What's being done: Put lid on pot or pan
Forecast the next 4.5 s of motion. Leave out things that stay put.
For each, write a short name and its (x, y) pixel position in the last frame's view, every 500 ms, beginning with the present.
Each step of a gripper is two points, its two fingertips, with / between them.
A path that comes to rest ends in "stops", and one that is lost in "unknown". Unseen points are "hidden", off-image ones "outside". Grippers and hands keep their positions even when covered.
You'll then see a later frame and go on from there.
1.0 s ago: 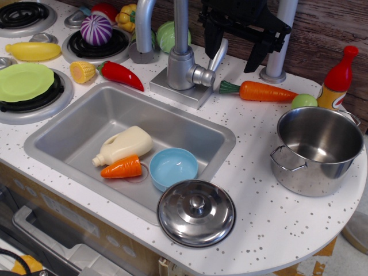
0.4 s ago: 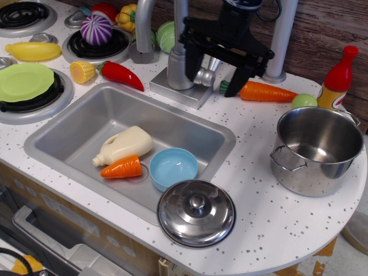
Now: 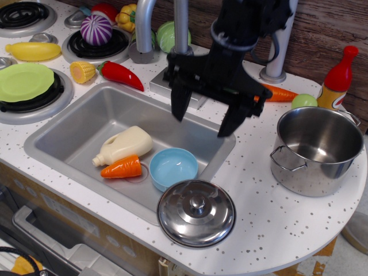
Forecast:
steel pot lid: (197, 213) (197, 213) (197, 213) (199, 212) (201, 211) (209, 201) (240, 153) (275, 113) (325, 110) (335, 126)
black robot gripper: (179, 120)/(221, 136) (173, 173)/(217, 189) (178, 193)/(218, 207) (183, 198)/(216, 209) (188, 204)/(214, 211) (198, 198)/(219, 203) (229, 149)/(249, 154) (265, 109)/(283, 114) (319, 104)/(337, 110) (328, 120)/(346, 126)

